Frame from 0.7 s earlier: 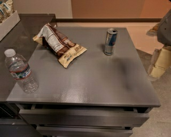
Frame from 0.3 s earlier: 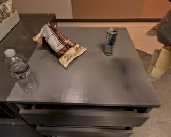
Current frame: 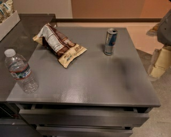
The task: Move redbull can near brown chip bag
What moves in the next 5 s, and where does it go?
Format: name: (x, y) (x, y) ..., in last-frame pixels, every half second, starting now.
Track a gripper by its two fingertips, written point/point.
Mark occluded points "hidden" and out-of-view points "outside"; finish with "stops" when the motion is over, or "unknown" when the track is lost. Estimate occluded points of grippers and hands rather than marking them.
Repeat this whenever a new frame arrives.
Red Bull can: (111, 42) (111, 42) (111, 42) (111, 42) (111, 42) (111, 42) (111, 42) (111, 42) (110, 41) (107, 40) (101, 40)
robot gripper: (152, 78)/(148, 33) (136, 66)/(142, 29) (128, 61)/(138, 29) (124, 61)/(135, 30) (119, 57)/(130, 31) (113, 53)/(125, 31) (109, 50)/(119, 32) (104, 47)/(112, 32) (103, 42)/(108, 33) (101, 38)/(104, 32) (95, 37)/(99, 31)

